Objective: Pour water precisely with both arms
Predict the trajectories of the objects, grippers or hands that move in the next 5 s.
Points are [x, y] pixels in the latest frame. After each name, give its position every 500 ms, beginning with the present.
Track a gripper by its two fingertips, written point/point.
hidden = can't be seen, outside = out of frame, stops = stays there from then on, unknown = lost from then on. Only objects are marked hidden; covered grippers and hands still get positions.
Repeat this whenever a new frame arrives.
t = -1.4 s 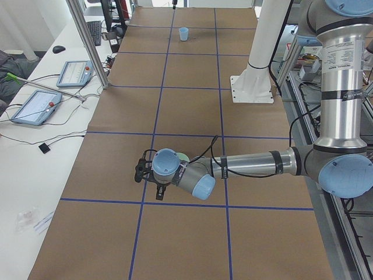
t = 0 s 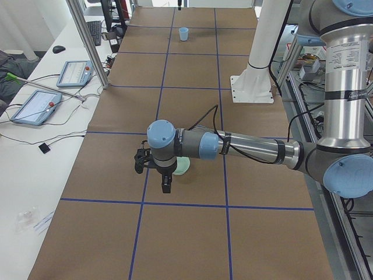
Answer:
robot's left gripper: [168, 189]/[170, 169] [169, 190]/[171, 169] [169, 189]/[170, 169] [169, 189]/[171, 169] [168, 188]/[170, 168] [168, 188]/[170, 168] [168, 188]/[170, 167] [172, 193]/[173, 172] [176, 197]/[176, 176] stops

